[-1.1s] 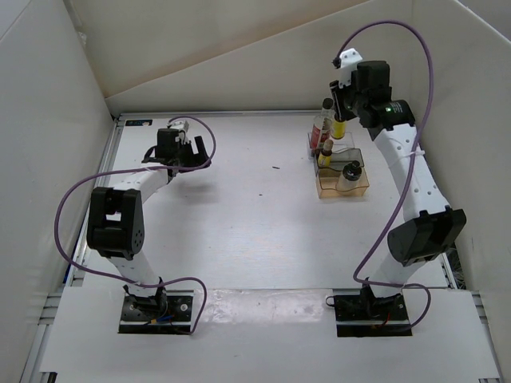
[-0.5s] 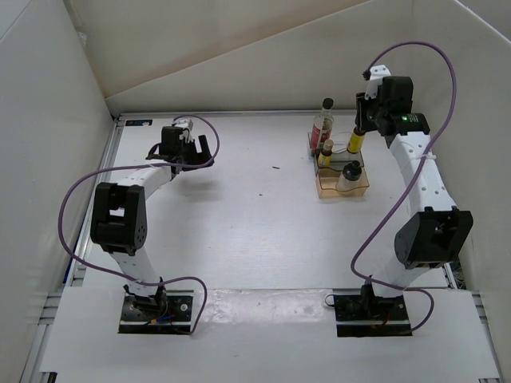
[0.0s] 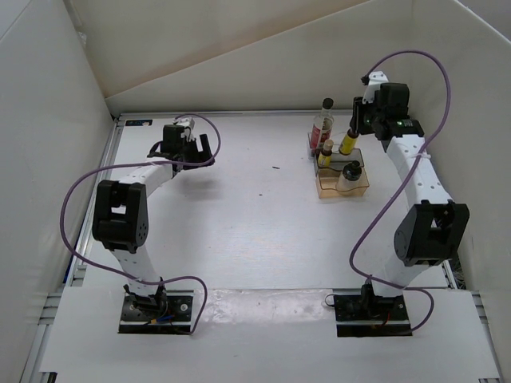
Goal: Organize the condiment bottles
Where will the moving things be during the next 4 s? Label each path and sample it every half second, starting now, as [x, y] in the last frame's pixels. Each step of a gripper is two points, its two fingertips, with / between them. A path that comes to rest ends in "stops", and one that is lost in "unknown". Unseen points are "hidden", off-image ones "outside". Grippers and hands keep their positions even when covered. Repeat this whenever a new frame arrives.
small yellow-label bottle: [350, 140] [343, 153] stops
robot's left gripper: [192, 164]/[214, 160] [193, 165]/[214, 162] [194, 163]/[215, 160] [194, 164]/[215, 160] [195, 164]/[216, 161] [196, 164]/[216, 161] [195, 164]/[216, 161] [186, 159]/[209, 158] [177, 169]/[202, 168]
robot's right gripper: [352, 123]/[359, 122] [344, 138]/[351, 137] [342, 141]/[349, 140] [341, 139]/[348, 138] [338, 139]/[350, 136] [338, 137]/[354, 133] [340, 115]/[360, 109] [308, 144]/[326, 136] [292, 180]/[308, 170]

